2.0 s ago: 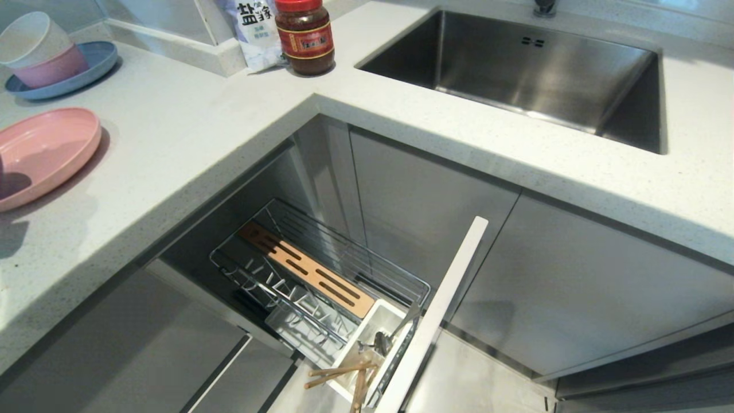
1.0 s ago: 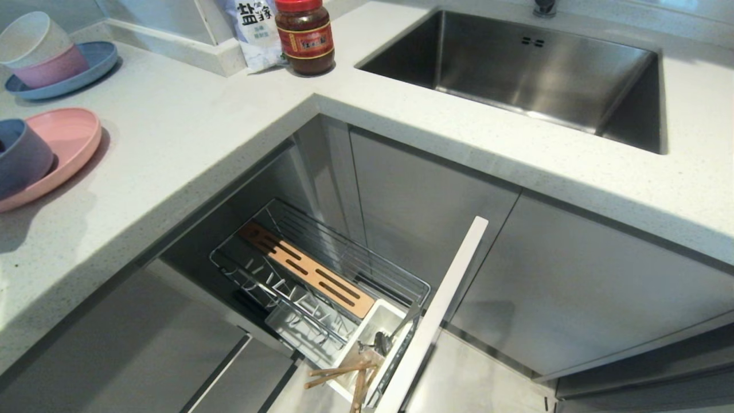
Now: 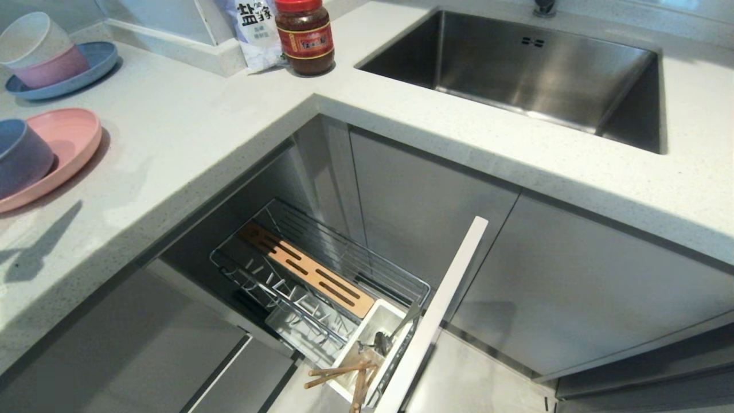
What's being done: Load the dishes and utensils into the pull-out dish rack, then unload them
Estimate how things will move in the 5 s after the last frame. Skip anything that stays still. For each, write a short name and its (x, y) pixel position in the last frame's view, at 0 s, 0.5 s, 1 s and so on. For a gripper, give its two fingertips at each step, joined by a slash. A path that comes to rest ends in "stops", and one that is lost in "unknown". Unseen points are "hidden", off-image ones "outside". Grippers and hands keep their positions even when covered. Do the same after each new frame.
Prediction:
robot's left gripper: outside outside outside (146, 181)/(147, 181) (239, 252)/(240, 252) (297, 292)/(298, 292) (323, 320)/(325, 320) (316, 338)/(357, 333) (314, 347)/(375, 338) (269, 343)/(337, 343) (265, 364)/(333, 369)

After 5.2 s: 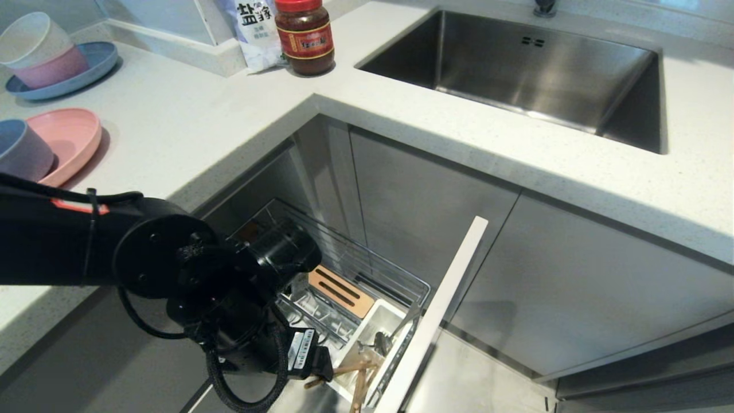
robot's left gripper: (264, 371)/(330, 378) (276, 383)/(340, 386) (278, 388)/(340, 392) (283, 393)/(344, 396) (287, 393)/(346, 396) (279, 389)/(337, 399) (285, 385)/(343, 394) (289, 387)/(347, 397) (304, 389)/(344, 394) (326, 392)/(330, 392) (324, 391)/(328, 392)

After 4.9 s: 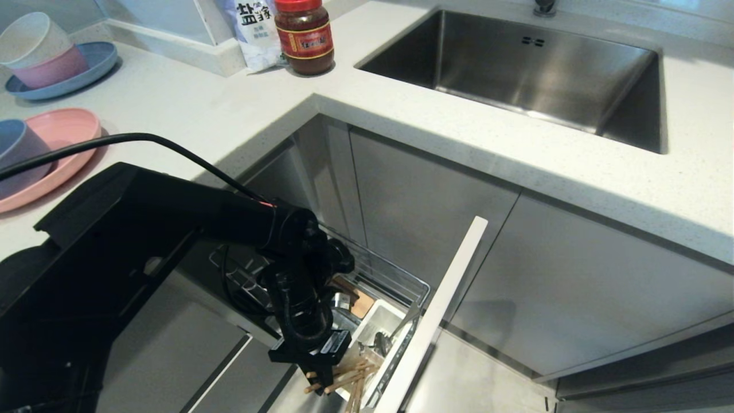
wooden chopstick: (339, 369) (330, 368) (321, 366) (307, 367) (284, 371) (252, 371) (202, 348) (119, 283) (48, 130) hidden hidden
robot's left gripper: (325, 392)/(329, 392) (316, 390)/(320, 390) (304, 388)/(308, 388) (282, 397)/(286, 398) (253, 407)/(257, 409) (215, 412)/outside (152, 407)/(156, 410) (13, 376)/(13, 381) outside outside outside

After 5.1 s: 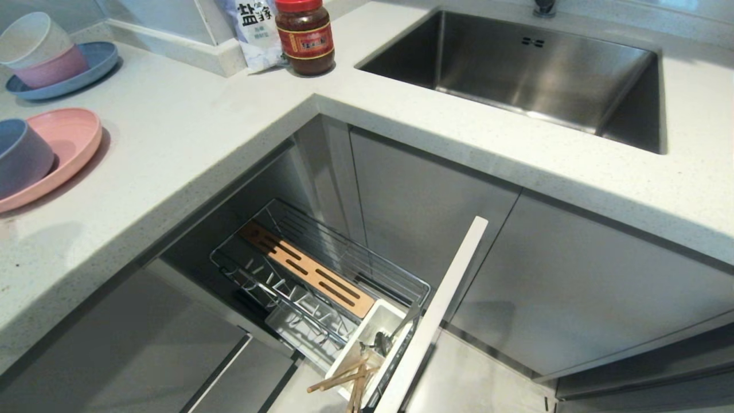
robot's left gripper: outside outside outside outside outside outside outside outside outside outside (174, 181)/(175, 180)

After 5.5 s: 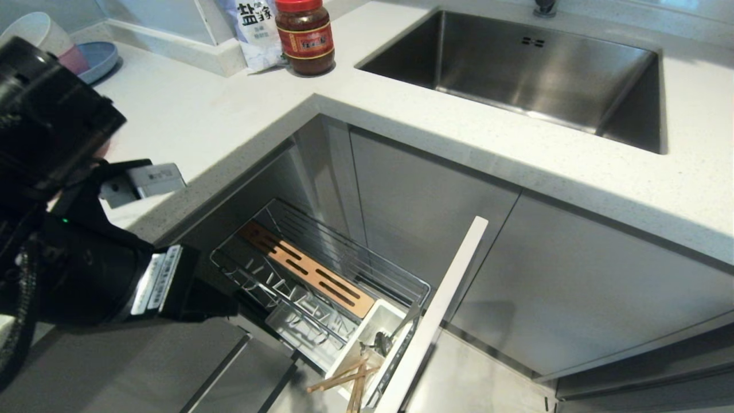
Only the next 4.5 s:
robot's left gripper: (204, 315)/(236, 311) (227, 377)/(291, 373) (248, 397)/(316, 404) (259, 410)/outside (267, 411)/outside (277, 411)/(341, 411) (281, 408)/(344, 408) (291, 402)/(351, 400) (293, 403)/(354, 400) (311, 401)/(336, 400)

